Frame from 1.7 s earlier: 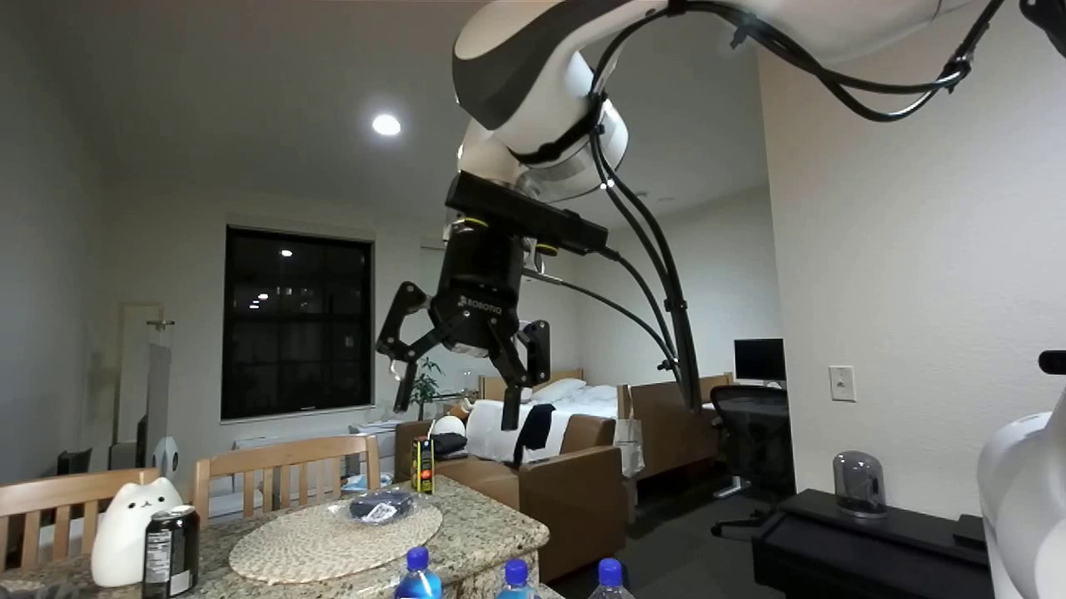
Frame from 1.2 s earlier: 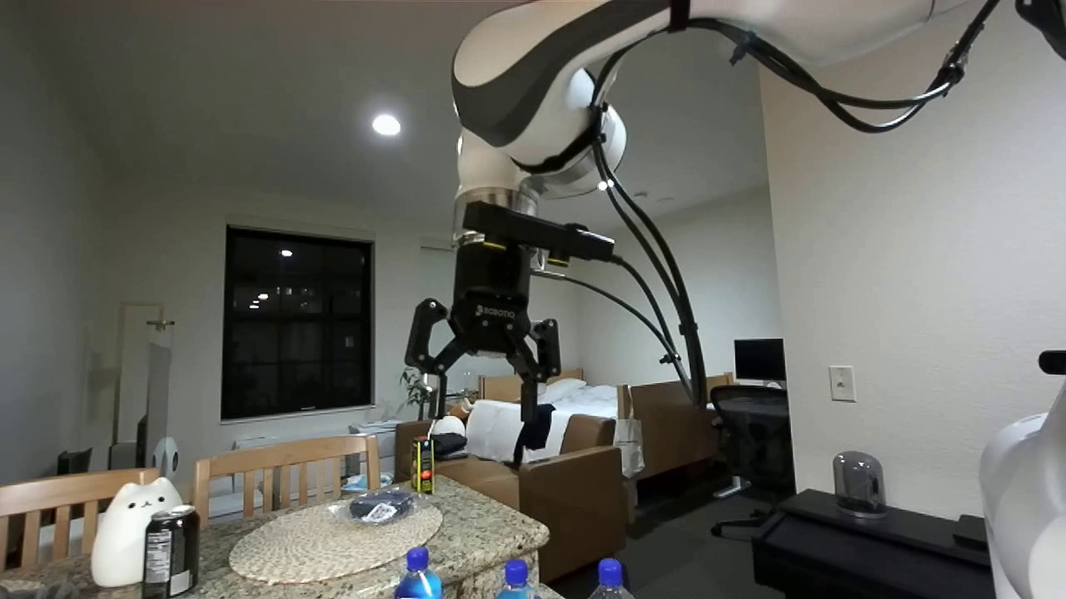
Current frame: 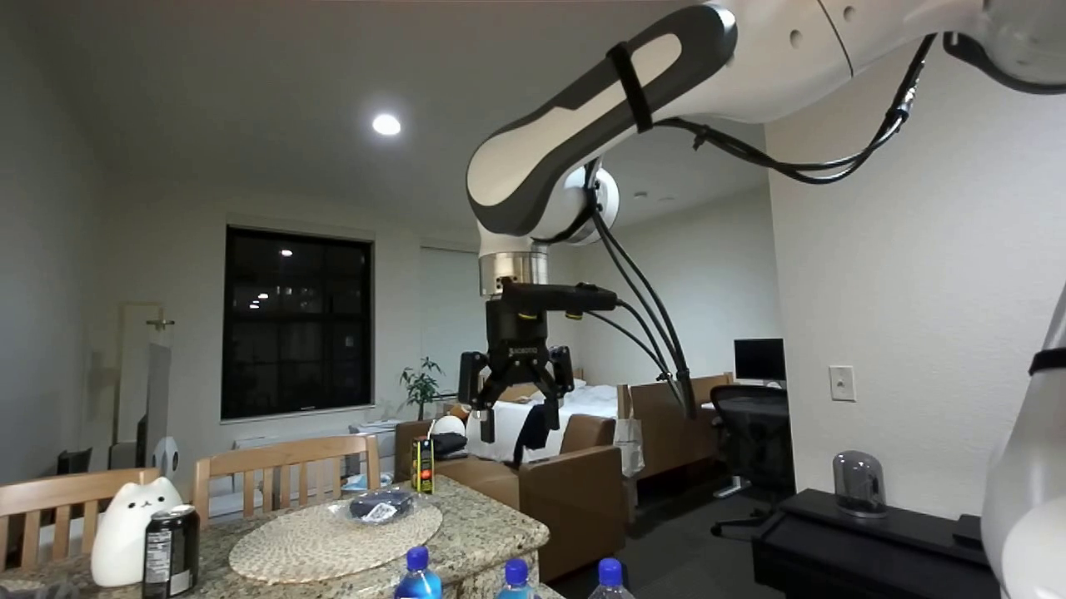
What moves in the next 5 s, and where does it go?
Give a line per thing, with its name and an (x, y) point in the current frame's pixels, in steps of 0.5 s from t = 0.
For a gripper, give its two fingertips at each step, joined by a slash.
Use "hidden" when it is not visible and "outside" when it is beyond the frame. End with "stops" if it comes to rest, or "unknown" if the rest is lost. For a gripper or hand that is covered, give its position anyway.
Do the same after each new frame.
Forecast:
gripper: (551, 430)/(491, 442) (532, 453)/(473, 466) (520, 486)/(466, 510) (529, 521)/(478, 544) (532, 550)/(480, 570) (528, 569)/(475, 588) (531, 568)/(478, 588) (529, 581)/(490, 597) (522, 583)/(502, 591) (526, 580)/(503, 589) (536, 560)/(491, 576)

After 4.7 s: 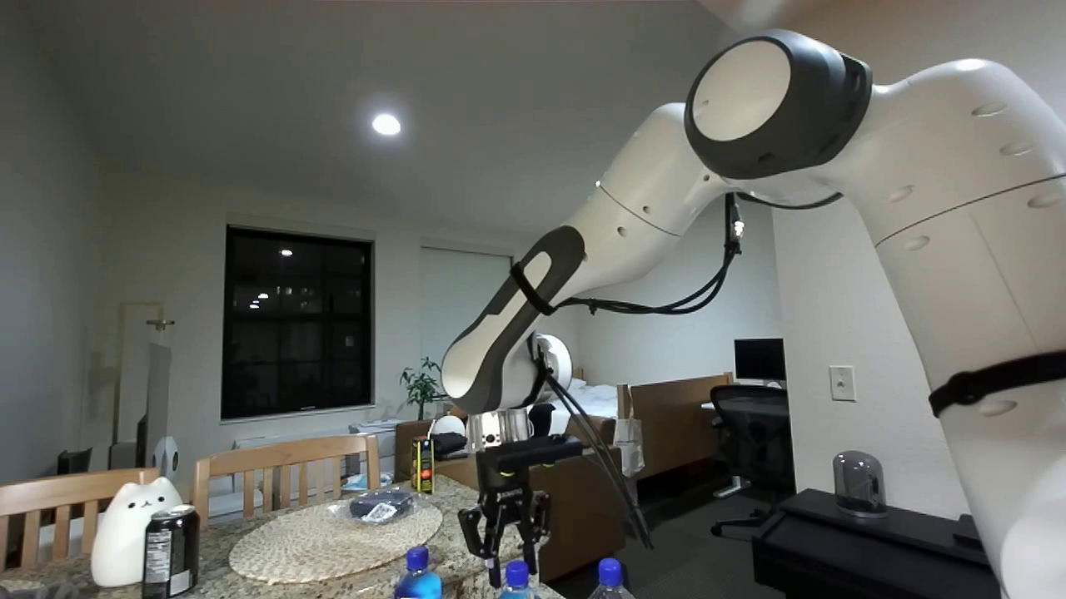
blue-capped water bottle: (516, 582) (516, 582) (516, 584) (530, 585) (543, 585) (555, 587) (565, 588) (570, 587) stops
gripper: (530, 574)/(498, 586) (535, 562)/(494, 577) (528, 577)/(509, 585) (531, 578)/(511, 586) (551, 581)/(531, 590) (572, 592)/outside (574, 592)/outside (582, 588)/(562, 597) (585, 589)/(565, 597) (586, 591)/outside (597, 584)/outside

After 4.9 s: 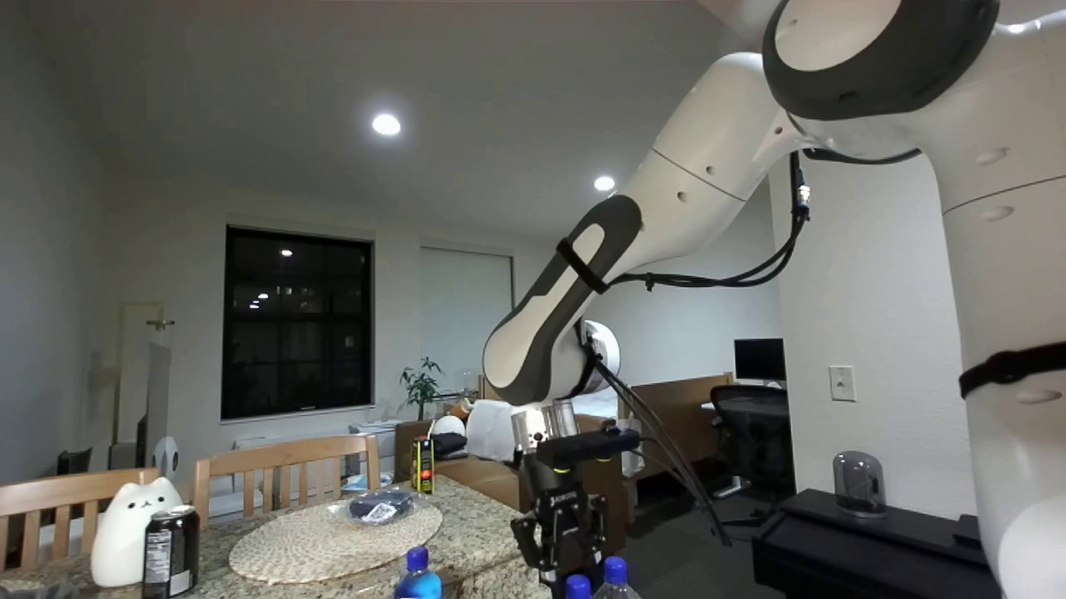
gripper: (593, 588)/outside (598, 564)/(544, 587) (563, 513)/(512, 533) (520, 491)/(471, 508) (478, 513)/(427, 530) (454, 530)/(398, 549) (450, 547)/(393, 567) (440, 559)/(399, 574) (428, 563)/(407, 570) stops

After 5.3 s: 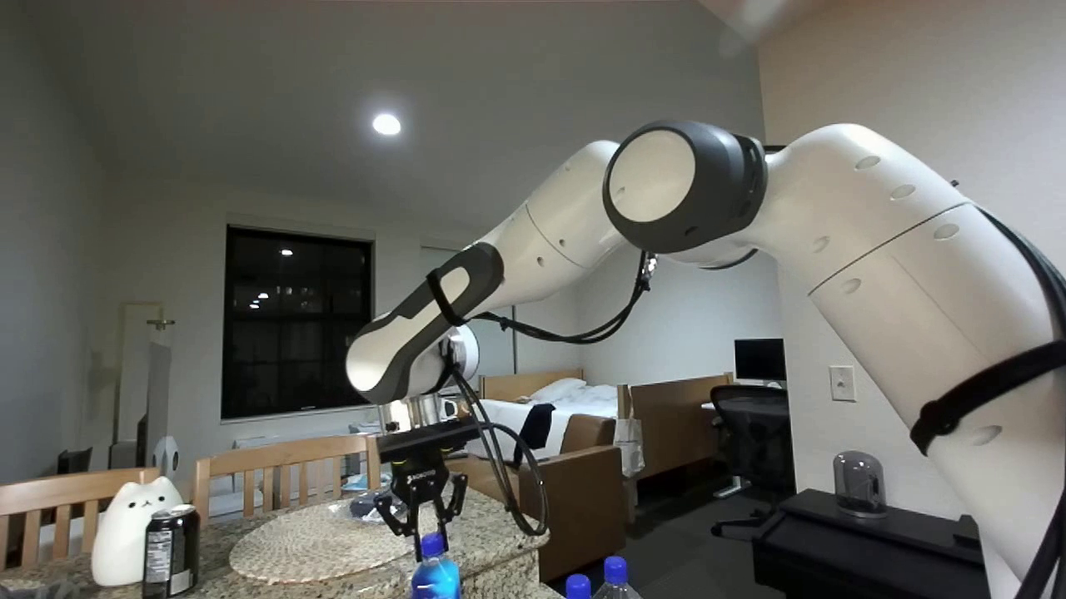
blue-capped water bottle: (435, 572) (461, 570) (503, 578) (536, 585) (547, 591) stops
gripper: (444, 550)/(423, 558) (467, 545)/(446, 554) (506, 566)/(488, 578) (543, 588)/outside outside outside outside outside outside outside outside

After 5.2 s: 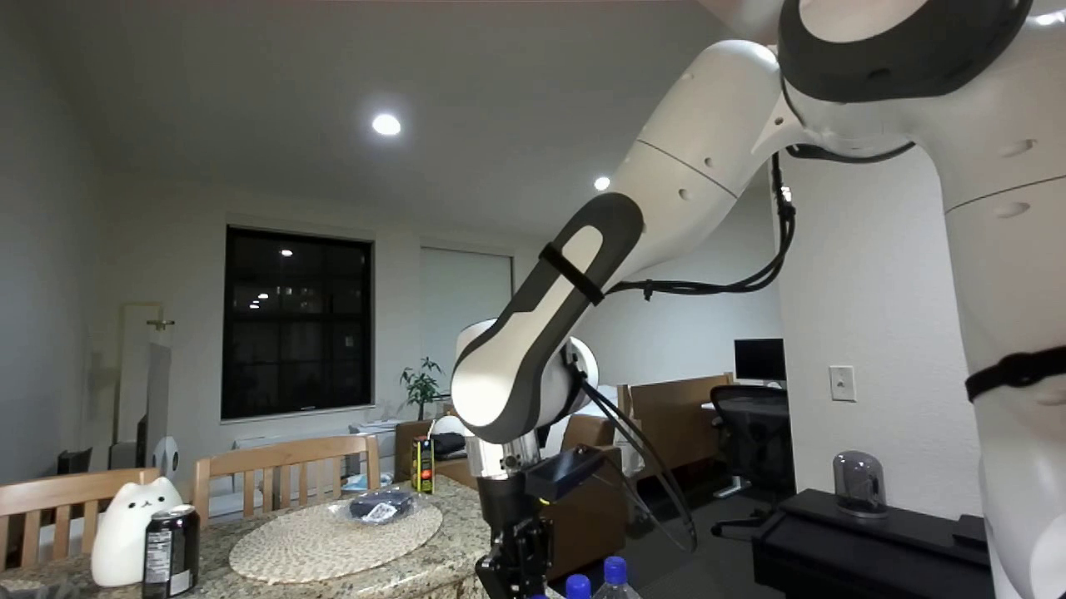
gripper: outside (537, 589)/outside (522, 549)/(483, 585) (476, 513)/(428, 548) (446, 540)/(376, 580) (438, 541)/(365, 577) (400, 581)/outside outside outside outside outside

